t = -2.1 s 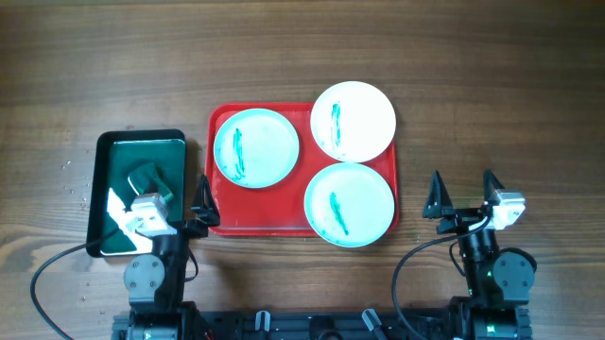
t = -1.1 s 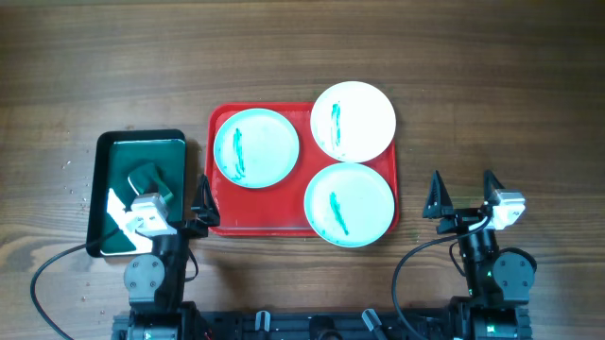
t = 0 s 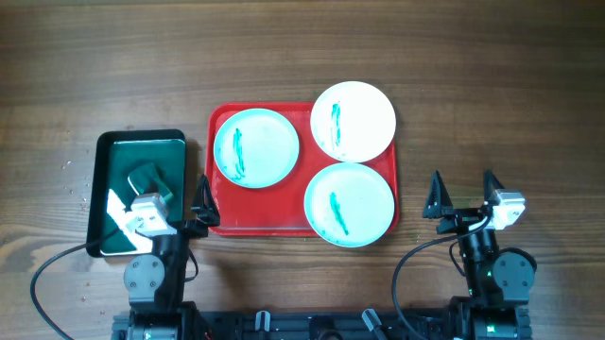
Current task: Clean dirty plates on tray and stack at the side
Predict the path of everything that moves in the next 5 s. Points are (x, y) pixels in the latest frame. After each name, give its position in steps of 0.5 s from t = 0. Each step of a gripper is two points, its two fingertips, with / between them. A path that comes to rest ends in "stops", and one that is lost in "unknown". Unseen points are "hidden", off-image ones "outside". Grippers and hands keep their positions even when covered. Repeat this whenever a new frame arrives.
green sponge: (150, 187) (150, 187) (150, 187) (150, 187) (150, 187) (150, 187) (150, 187) (150, 187) (151, 187) (153, 184) (156, 171)
robot's left gripper: (156, 182)/(202, 176) (162, 180)/(208, 177) (142, 152)/(195, 144) (156, 133)/(207, 120) (124, 143)/(169, 113) (113, 147)/(155, 114) (121, 151)/(161, 119) (149, 183)/(175, 162) (140, 192)/(160, 175) (146, 188)/(158, 177) (157, 188)/(158, 188)
robot's right gripper: (436, 172)/(485, 171) (435, 172)/(482, 170) (438, 143)/(494, 129) (419, 96)/(464, 97) (299, 105)/(320, 101) (286, 132)/(300, 128) (296, 144)/(298, 144) (294, 143)/(295, 143) stops

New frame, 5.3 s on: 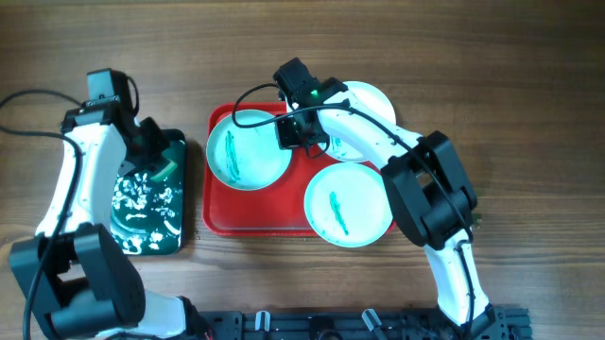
light blue plate: (249, 150) (250, 152) (254, 155) (254, 143) (253, 146) (251, 144) (251, 147) (254, 155) (251, 150) (251, 155) (268, 135)
green sponge: (158, 163) (214, 154) (242, 160) (246, 150) (246, 152) (236, 138) (257, 141) (257, 159) (246, 136) (205, 129) (178, 139)
robot's left gripper: (154, 157)/(154, 157) (236, 142)/(236, 142) (242, 163)/(242, 163) (235, 140)/(236, 140) (270, 156)/(270, 156) (231, 137)/(231, 137) (264, 139)/(264, 139) (264, 160)/(264, 160) (240, 132)/(240, 132) (216, 125)/(216, 125) (168, 135)/(168, 135)
robot's right gripper: (289, 142)/(289, 142) (290, 144)/(291, 144) (295, 142)/(295, 142) (295, 138)/(295, 138) (294, 138)/(294, 138) (293, 138)/(293, 138) (293, 139)/(293, 139) (294, 138)/(294, 138) (293, 139)/(293, 139) (288, 152)/(292, 152) (312, 127)/(312, 127)

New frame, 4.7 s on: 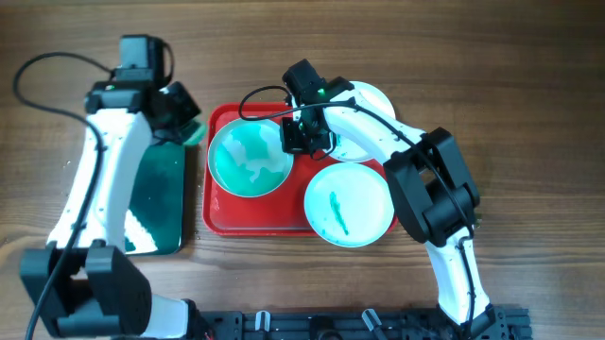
light blue plate: (251, 157) (274, 127) (270, 126) (265, 135) (260, 158) (256, 159) (251, 154) (253, 146) stops
green sponge: (189, 127) (175, 144) (175, 144) (175, 144) (175, 144) (181, 141) (190, 139) (226, 142) (247, 155) (255, 155) (257, 148)
robot's left gripper: (183, 120)/(183, 120) (168, 135)/(168, 135) (168, 135)/(168, 135) (168, 136)/(168, 135) (168, 136)/(168, 135) (168, 135)/(168, 134) (169, 134)/(169, 134) (231, 140)/(231, 140) (254, 160)/(254, 160) (219, 149)/(219, 148) (261, 134)/(261, 134)
robot's right gripper: (291, 151)/(291, 151) (315, 119)/(315, 119) (301, 112)/(302, 112) (298, 113)/(299, 113) (280, 138)/(297, 131) (280, 131)/(288, 124) (284, 139)/(285, 139) (294, 145)/(294, 145) stops

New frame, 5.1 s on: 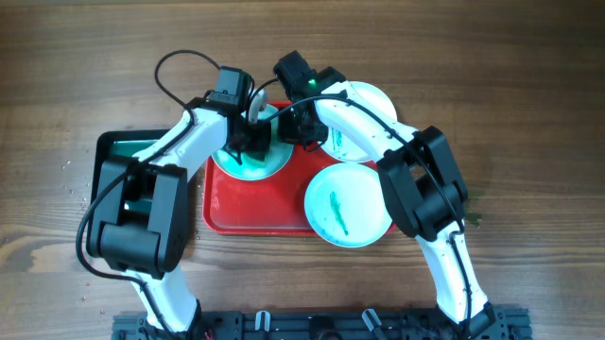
light blue plate: (251, 142) (251, 143) (248, 148) (247, 152) (246, 149) (251, 137) (259, 125) (276, 119) (289, 106) (362, 76) (411, 95)
green sponge: (257, 146) (246, 153) (247, 142) (240, 144) (241, 133) (207, 130) (174, 130) stops
robot's left gripper: (264, 145)/(264, 145) (222, 147)/(222, 147) (262, 128)/(262, 128) (233, 144)/(233, 144) (248, 119)/(248, 119) (191, 107)/(191, 107) (163, 119)/(163, 119) stops
robot's right gripper: (293, 141)/(293, 141) (291, 141)/(291, 141) (287, 143)/(287, 143) (285, 144)/(286, 144) (285, 144)/(285, 144) (286, 146)/(286, 146) (295, 115)/(295, 115) (302, 109)/(302, 108) (294, 109)/(294, 109) (348, 85)/(349, 85) (508, 126)/(509, 126)

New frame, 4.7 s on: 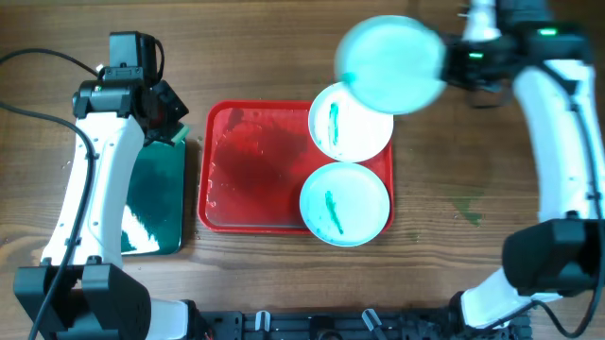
light blue plate: (391, 64) (424, 115) (450, 156) stops
light blue plate: (344, 204) (344, 204) (344, 204) (344, 204) (344, 204) (321, 193) (286, 174) (267, 161) (266, 157) stops
green sponge: (174, 130) (174, 130) (174, 130) (179, 128) (181, 127) (181, 127) (181, 127) (190, 131) (214, 138) (240, 149) (257, 161)
robot's left gripper: (163, 119)/(164, 119) (163, 118)/(164, 118) (163, 118)/(164, 118) (170, 115)/(170, 115) (170, 115)/(170, 115) (170, 115)/(170, 115) (170, 116)/(170, 115) (173, 115)/(173, 115) (206, 126)/(206, 126) (243, 141)/(244, 141) (257, 150)/(257, 150)
robot's right gripper: (449, 75)/(449, 75) (492, 162)/(492, 163) (481, 181)/(488, 187) (386, 184)/(401, 186) (377, 185)/(388, 184) (383, 199)/(384, 199) (315, 157)/(315, 157) (301, 160)/(308, 161) stops

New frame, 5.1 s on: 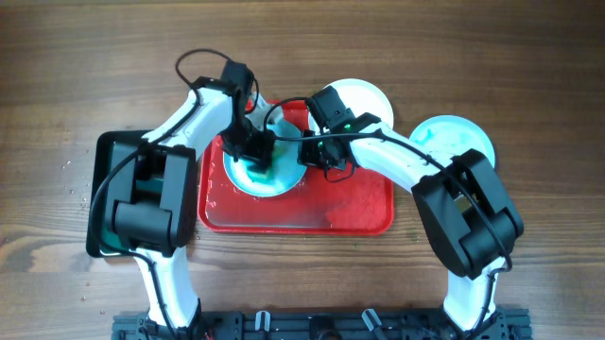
light blue plate: (265, 157) (259, 151) (258, 152) (262, 155) (263, 150) (261, 158) (264, 152) (254, 163) (257, 161) stops
green sponge: (260, 163) (254, 158) (233, 157) (280, 174) (265, 135) (257, 159) (282, 144) (241, 160) (269, 164) (245, 134) (219, 112)
robot's left gripper: (271, 163)/(271, 163) (249, 155)/(249, 155) (236, 158)/(236, 158) (290, 169)/(290, 169) (253, 129)/(253, 129) (268, 161)/(268, 161) (275, 135)/(275, 135) (231, 159)/(231, 159) (284, 176)/(284, 176) (241, 119)/(241, 119) (219, 101)/(219, 101)
robot's right gripper: (305, 159)/(306, 159) (300, 156)/(300, 157) (299, 158)/(300, 158) (303, 155)/(303, 155) (304, 153)/(304, 153) (302, 156)/(303, 156) (304, 152)/(305, 152) (297, 158)/(298, 158) (300, 157)/(300, 157) (300, 156)/(301, 156) (293, 160)/(298, 161)

